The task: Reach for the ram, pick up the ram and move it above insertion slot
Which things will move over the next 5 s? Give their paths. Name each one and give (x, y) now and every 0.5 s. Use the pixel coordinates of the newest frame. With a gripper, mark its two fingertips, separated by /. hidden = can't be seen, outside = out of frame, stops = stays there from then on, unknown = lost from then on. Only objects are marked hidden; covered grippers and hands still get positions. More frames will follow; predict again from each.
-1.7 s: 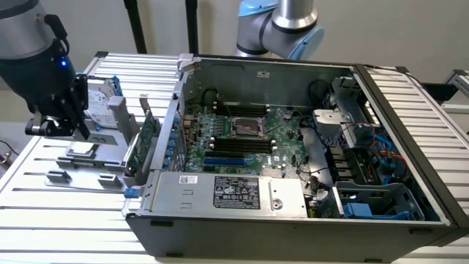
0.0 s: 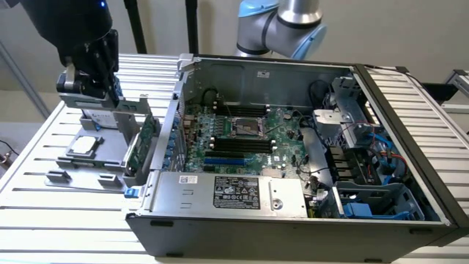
green RAM stick: (105, 103) (118, 97) (130, 94) (143, 94) (156, 93) (168, 93) (180, 93) (190, 92) (200, 91) (210, 91) (218, 90)
gripper: (113, 104)/(113, 106) (126, 96)/(126, 98) (140, 92)/(139, 93) (153, 91)/(152, 93) (164, 91)/(164, 93) (176, 92)/(176, 93) (190, 92)/(190, 94) (201, 93)/(201, 95) (211, 93)/(211, 95) (219, 91)/(219, 92) (227, 89)/(227, 91)

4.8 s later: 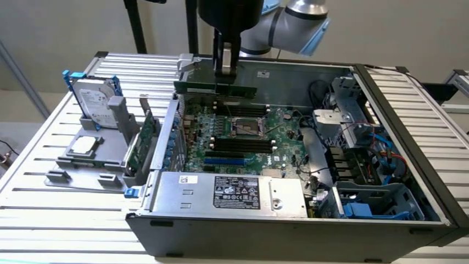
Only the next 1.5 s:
green RAM stick: (215, 90) (222, 90) (228, 89) (234, 88)
gripper: (224, 90)/(224, 91) (231, 89)/(231, 90) (237, 88)/(237, 89) (243, 88)/(243, 89)

